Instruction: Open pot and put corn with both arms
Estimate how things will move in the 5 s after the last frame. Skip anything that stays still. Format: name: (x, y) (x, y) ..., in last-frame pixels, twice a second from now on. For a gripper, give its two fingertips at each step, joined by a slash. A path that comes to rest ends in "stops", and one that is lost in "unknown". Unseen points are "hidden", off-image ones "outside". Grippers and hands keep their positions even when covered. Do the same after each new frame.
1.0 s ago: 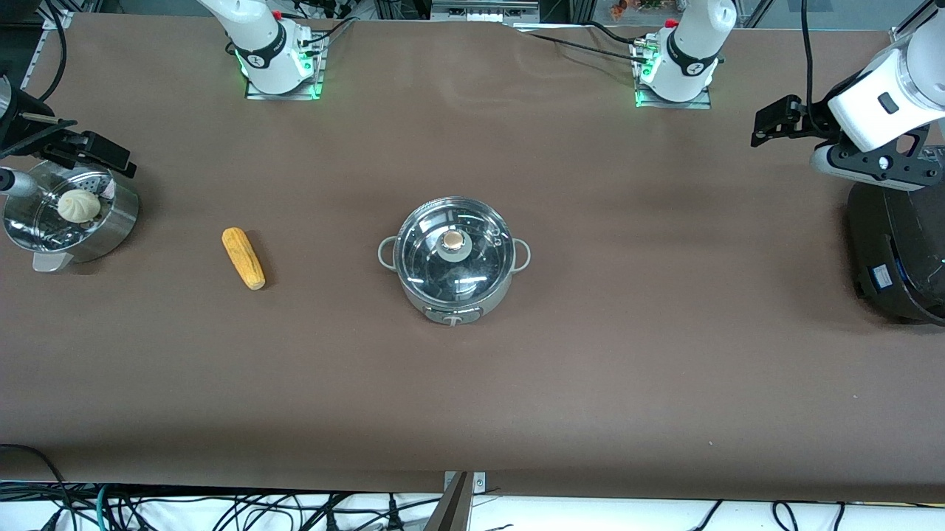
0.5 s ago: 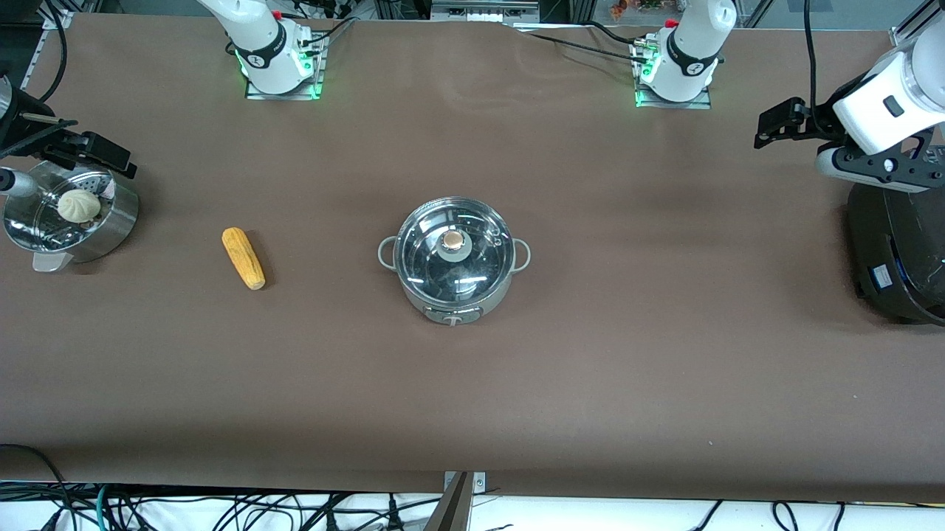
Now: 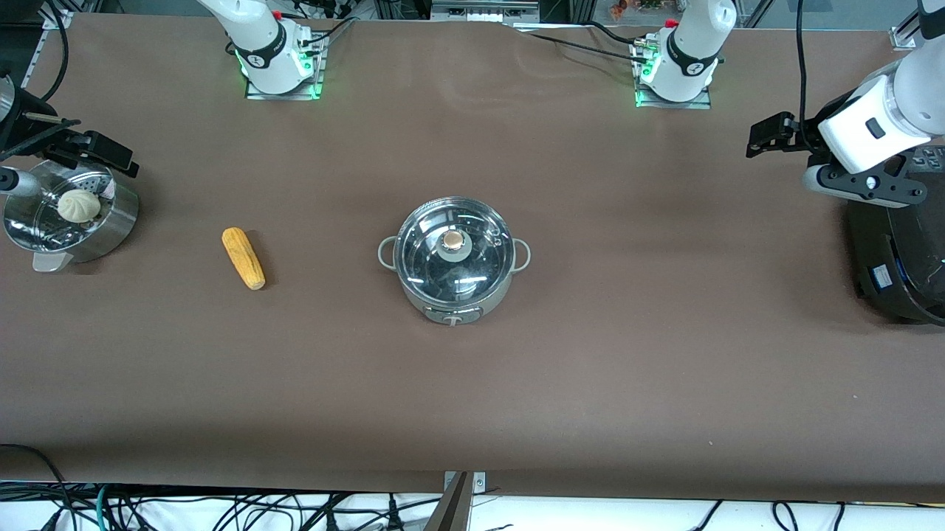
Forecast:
robot's left gripper: (750, 151)/(807, 163) (752, 151)/(808, 163) (720, 152)/(777, 164) (607, 182)/(661, 188) (501, 202)/(551, 203) (432, 217)/(480, 214) (423, 230)/(470, 230) (425, 239)/(470, 243) (429, 244)/(473, 249) (434, 246)/(469, 250) (439, 247)/(462, 250)
robot's right gripper: (78, 164)/(133, 172) (79, 164)/(134, 172) (81, 165)/(136, 173) (89, 161)/(143, 168) (129, 191)/(179, 190) (188, 243)/(234, 231) (231, 256)/(269, 240) (213, 263)/(251, 246) (225, 261)/(249, 250) (220, 255)/(237, 250) (232, 237)/(247, 234)

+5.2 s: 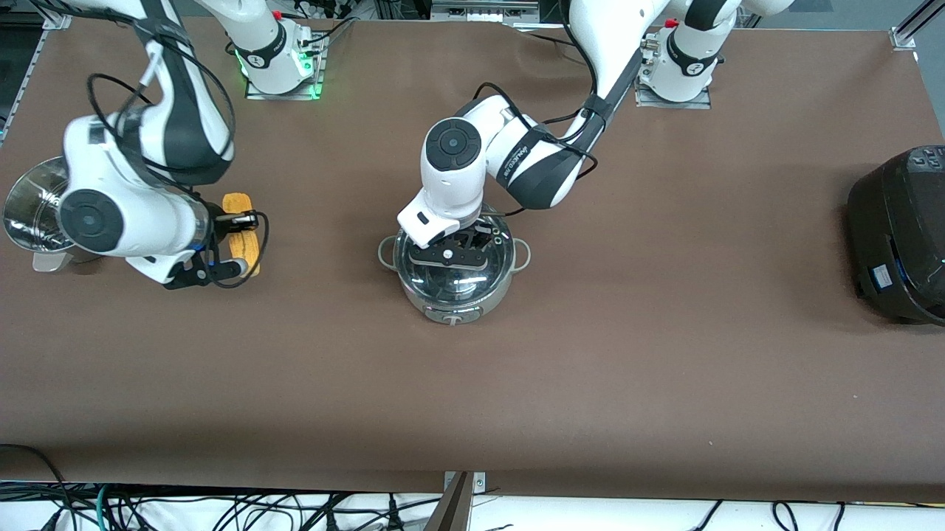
yellow corn cob: (241, 235) (267, 240) (294, 245) (402, 257) (463, 250) (459, 254) stops
glass pot lid: (453, 249) (492, 253) (531, 257) (628, 285) (692, 304) (688, 295) stops
robot's left gripper: (440, 245)/(463, 248) (446, 224)/(471, 226) (519, 251)/(546, 257) (620, 281)/(646, 291) (688, 304)/(713, 313) (679, 292)/(701, 300) (689, 283)/(710, 290) (679, 279)/(718, 292) (712, 244)/(759, 254) (758, 203)/(818, 207) (773, 164)/(836, 169)
robot's right gripper: (234, 228)/(249, 225) (232, 214)/(248, 212) (292, 236)/(306, 236) (405, 250)/(419, 252) (461, 241)/(475, 244) (451, 247)/(464, 250) (439, 246)/(476, 254) (387, 246)/(431, 253) (251, 231)/(303, 236) (115, 217)/(168, 222) (80, 168)/(135, 172)

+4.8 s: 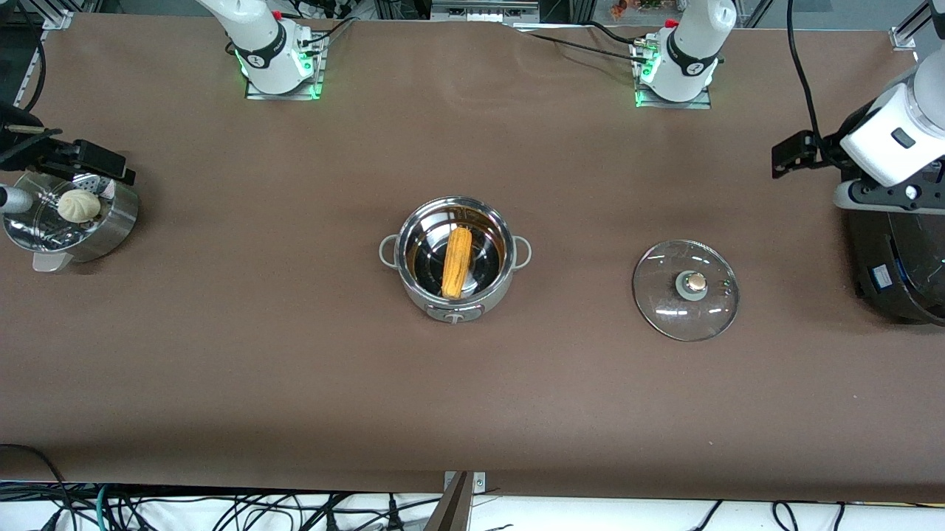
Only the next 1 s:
robot's left gripper: (776, 173)/(840, 177) (765, 167)/(828, 174) (759, 167)/(818, 181)

